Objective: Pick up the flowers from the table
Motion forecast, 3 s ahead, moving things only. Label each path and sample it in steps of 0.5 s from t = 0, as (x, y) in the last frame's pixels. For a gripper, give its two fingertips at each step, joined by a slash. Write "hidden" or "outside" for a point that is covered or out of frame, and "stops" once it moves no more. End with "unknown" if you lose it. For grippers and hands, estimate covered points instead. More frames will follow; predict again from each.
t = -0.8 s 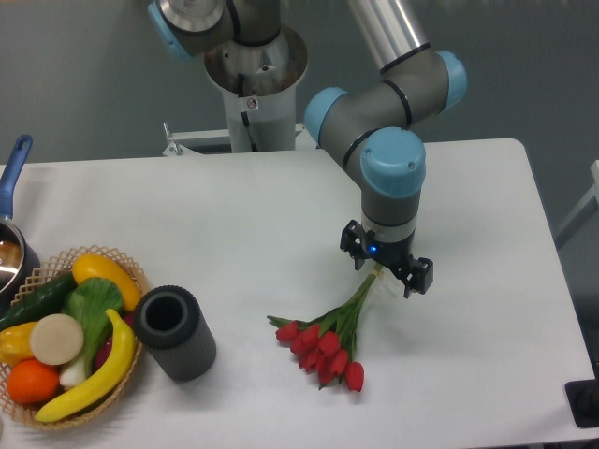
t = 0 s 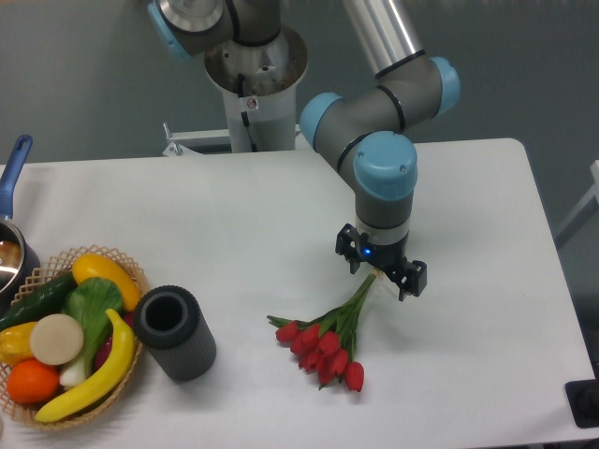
bunch of red tulips: (336, 324) (336, 324) (336, 324) (336, 324) (333, 325) (340, 322) (352, 320)
gripper: (403, 296)/(358, 272) (384, 300)/(343, 274) (378, 304)/(338, 278) (375, 307)/(341, 284) (359, 301)/(350, 296) (360, 299)/(356, 296) (392, 300)/(387, 298)

